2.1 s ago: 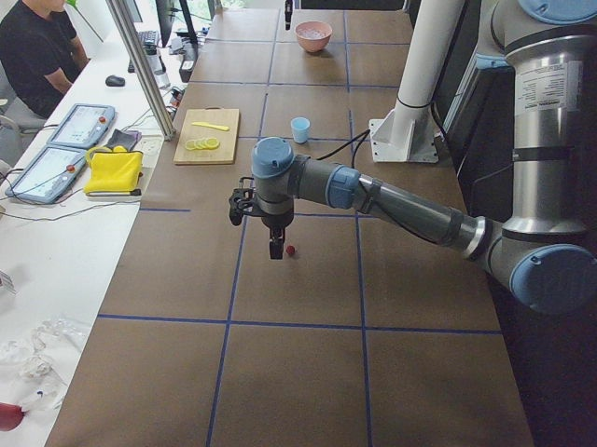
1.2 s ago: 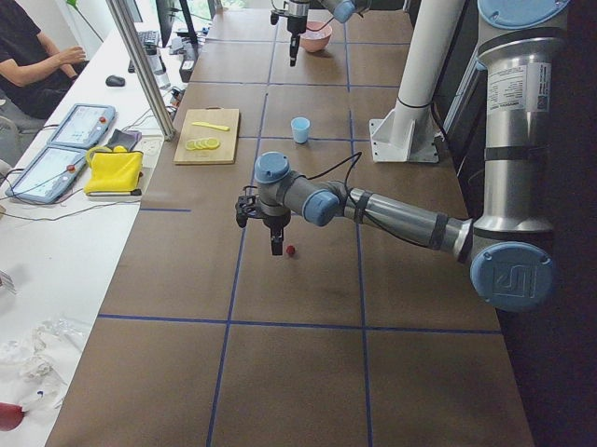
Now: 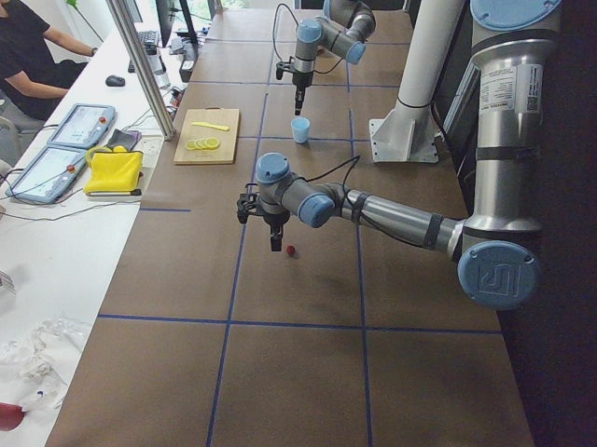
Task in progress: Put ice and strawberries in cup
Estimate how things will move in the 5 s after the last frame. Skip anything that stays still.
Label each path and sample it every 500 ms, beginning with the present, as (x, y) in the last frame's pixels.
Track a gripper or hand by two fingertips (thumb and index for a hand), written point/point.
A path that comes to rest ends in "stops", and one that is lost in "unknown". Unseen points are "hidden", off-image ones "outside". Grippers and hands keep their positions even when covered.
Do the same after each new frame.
robot's left gripper: (278, 250)/(280, 225) (278, 249)/(279, 225) (277, 248)/(279, 223) (276, 245)/(278, 221) (278, 251)/(279, 228) (283, 256)/(283, 233) (287, 257)/(287, 235) (289, 258)/(289, 236) (292, 260)/(292, 241) stops
robot's right gripper: (297, 114)/(297, 111) (298, 119)/(299, 116) (298, 120)/(299, 115) (298, 120)/(300, 108) (291, 107)/(294, 96) (281, 87)/(283, 77) (277, 79)/(279, 70) stops

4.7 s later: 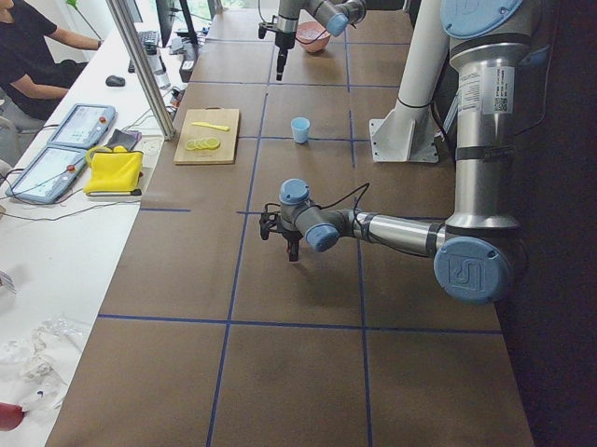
red strawberry: (290, 250) (290, 250) (290, 250) (290, 250) (289, 244) (288, 236) (283, 189) (289, 157) (300, 132) (304, 120) (302, 123)
human hand on the right: outside outside outside outside outside outside (105, 67)/(113, 69) (110, 59)/(117, 61) (117, 47)/(124, 49) (120, 46)/(126, 48) (118, 56)/(125, 58)
robot's left gripper: (294, 260)/(294, 243) (293, 257)/(293, 240) (292, 258)/(292, 242) (292, 258)/(292, 243) (292, 254)/(292, 246) (290, 245)/(290, 237) (284, 200)/(284, 193) (294, 148)/(293, 142) (302, 126)/(301, 121) stops
robot's right gripper: (278, 80)/(280, 70) (278, 80)/(281, 70) (278, 80)/(281, 71) (279, 81)/(281, 71) (280, 82)/(282, 72) (281, 81)/(283, 71) (283, 68)/(283, 58) (278, 40)/(277, 30) (275, 17)/(273, 8) (277, 7)/outside (279, 6)/outside

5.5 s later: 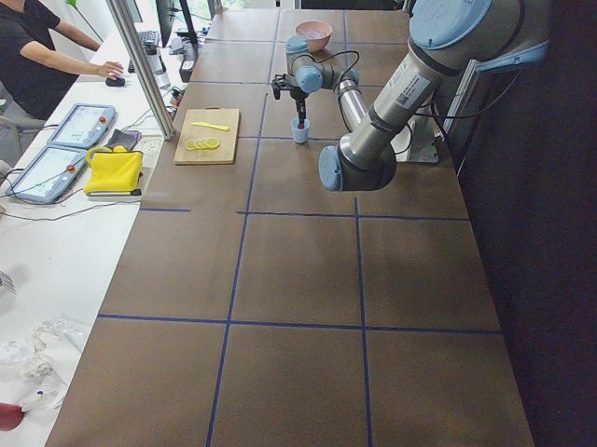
human hand on the right: (117, 65)/(123, 68) (116, 75)/(124, 78) stops
robot's left gripper: (303, 123)/(302, 118) (300, 125)/(298, 111) (286, 133)/(287, 119) (267, 158)/(272, 142) (247, 200)/(256, 182) (230, 253)/(243, 229) (232, 318)/(245, 286) (252, 337)/(261, 303) (256, 338)/(264, 303) stops
robot's right gripper: (279, 5)/outside (278, 3)/outside (284, 0)/outside outside outside stops

